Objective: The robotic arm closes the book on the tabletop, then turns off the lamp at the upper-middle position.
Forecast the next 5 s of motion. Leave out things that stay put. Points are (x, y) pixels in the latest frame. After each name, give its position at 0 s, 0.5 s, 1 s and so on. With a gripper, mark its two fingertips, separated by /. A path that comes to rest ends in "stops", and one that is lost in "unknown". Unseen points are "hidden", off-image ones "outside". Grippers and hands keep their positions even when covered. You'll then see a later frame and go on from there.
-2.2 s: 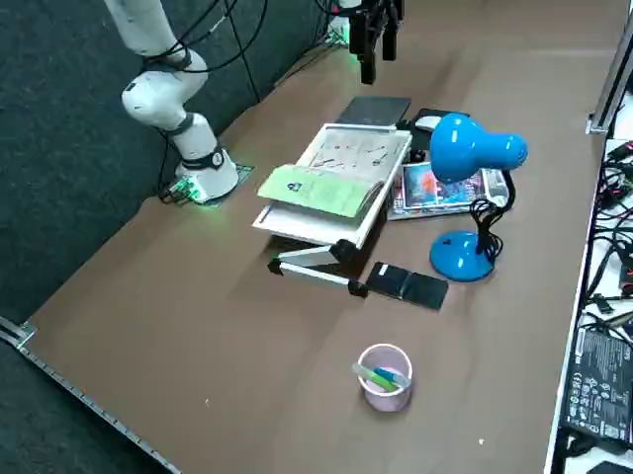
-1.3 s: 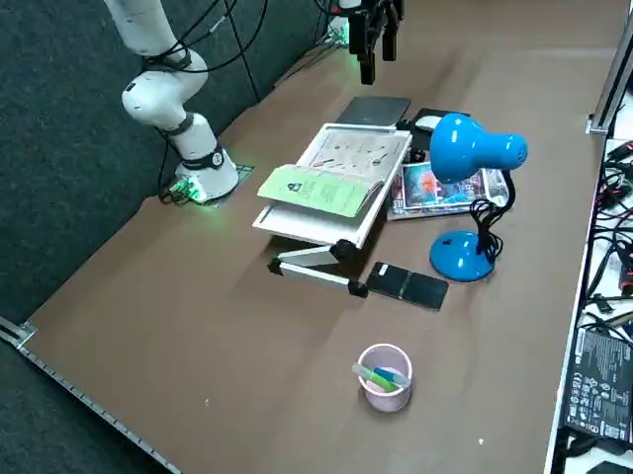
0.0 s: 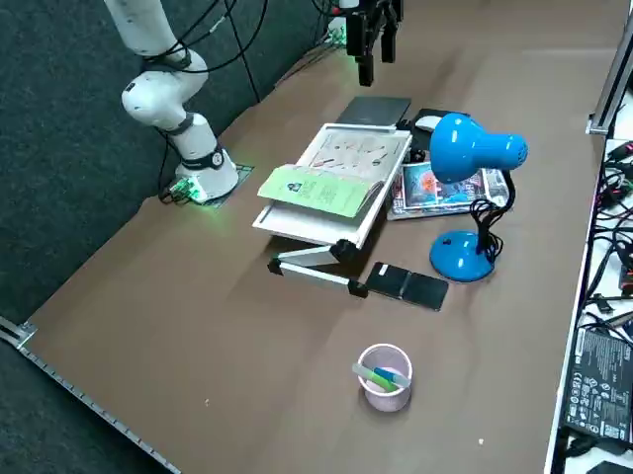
gripper: (364, 85)/(387, 63) (349, 100)/(374, 75) (315, 135)/(337, 109) (304, 155)/(325, 128) (302, 159)/(324, 131) (300, 161)/(321, 133) (296, 171)/(317, 142) (287, 193)/(306, 162) (287, 214)/(303, 182) (285, 221)/(301, 191) (286, 230)/(302, 201)

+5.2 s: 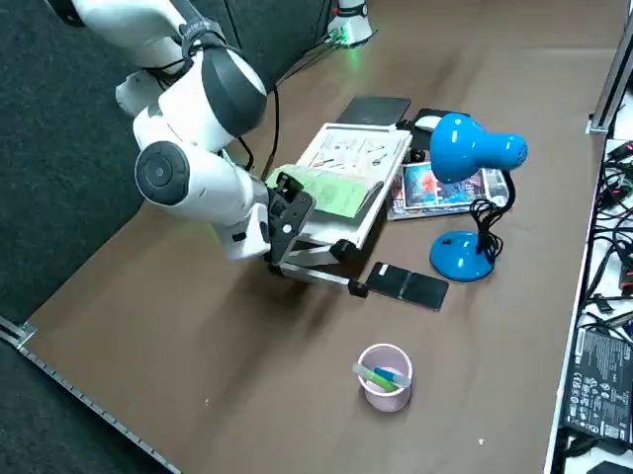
gripper: (285, 234)/(301, 205) (285, 239)/(300, 211) (286, 239)/(300, 211) (292, 234)/(304, 206) (300, 227)/(311, 199) (310, 220)/(321, 192) (321, 213)/(331, 185) (322, 210)/(331, 181) (320, 209)/(331, 174) (321, 207)/(333, 168) (326, 201)/(337, 162)

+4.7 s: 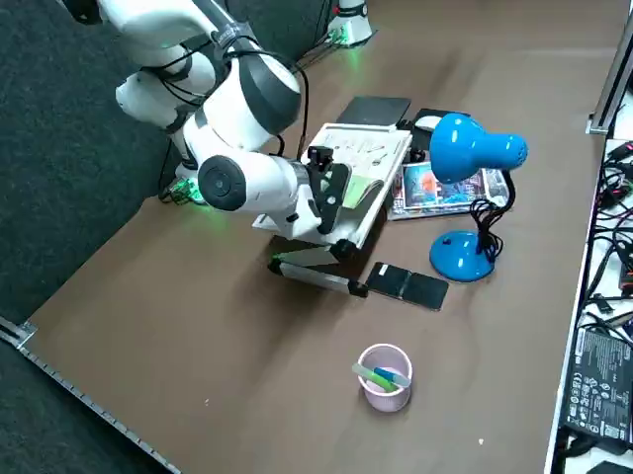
book with colorful cover: (334, 166) (337, 162) (340, 157) (342, 153) (346, 146) (349, 148) stops
gripper: (322, 206)/(333, 167) (328, 194)/(340, 155) (335, 171)/(350, 132) (350, 150)/(367, 112) (367, 132)/(388, 98) (378, 120)/(400, 90) (381, 123)/(404, 99) (377, 137)/(400, 117) (377, 131)/(399, 113) (375, 127)/(398, 110) (373, 113)/(397, 96)

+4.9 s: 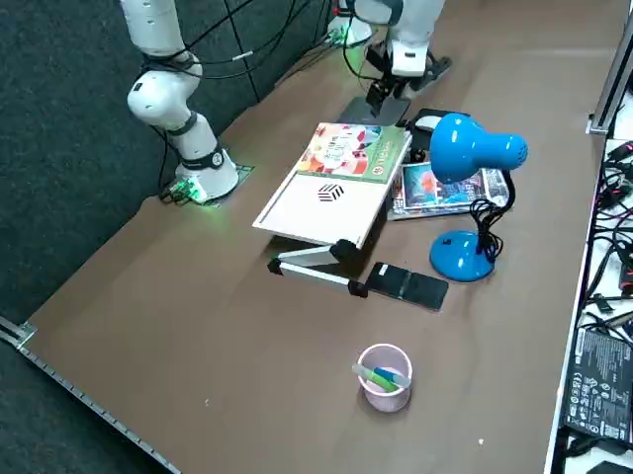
gripper: (374, 116)/(397, 98) (381, 112)/(405, 96) (402, 123)/(425, 105) (423, 139)/(429, 133) (430, 147)/(431, 146) (430, 158)/(431, 158) (428, 169)/(428, 169) (431, 165)/(431, 165) (439, 168)/(439, 168) (448, 179)/(449, 178) (452, 195)/(452, 195)

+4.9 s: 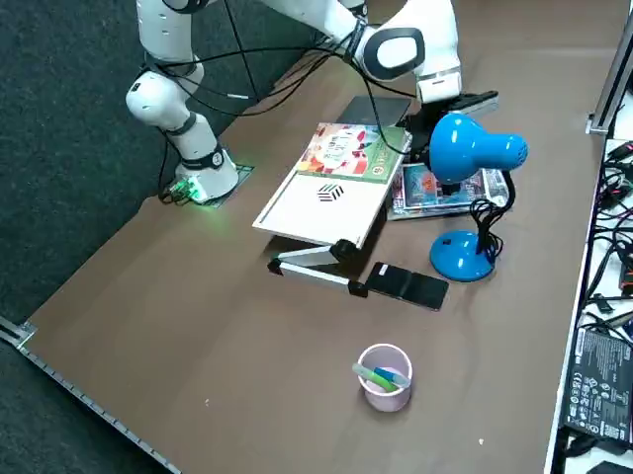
gripper: (452, 193)/(452, 193) (450, 208)/(451, 208) (448, 214)/(449, 214) (447, 220)/(447, 220) (446, 226)/(446, 226) (448, 227)/(449, 227) (451, 230)/(451, 230) (452, 233)/(452, 232) stops

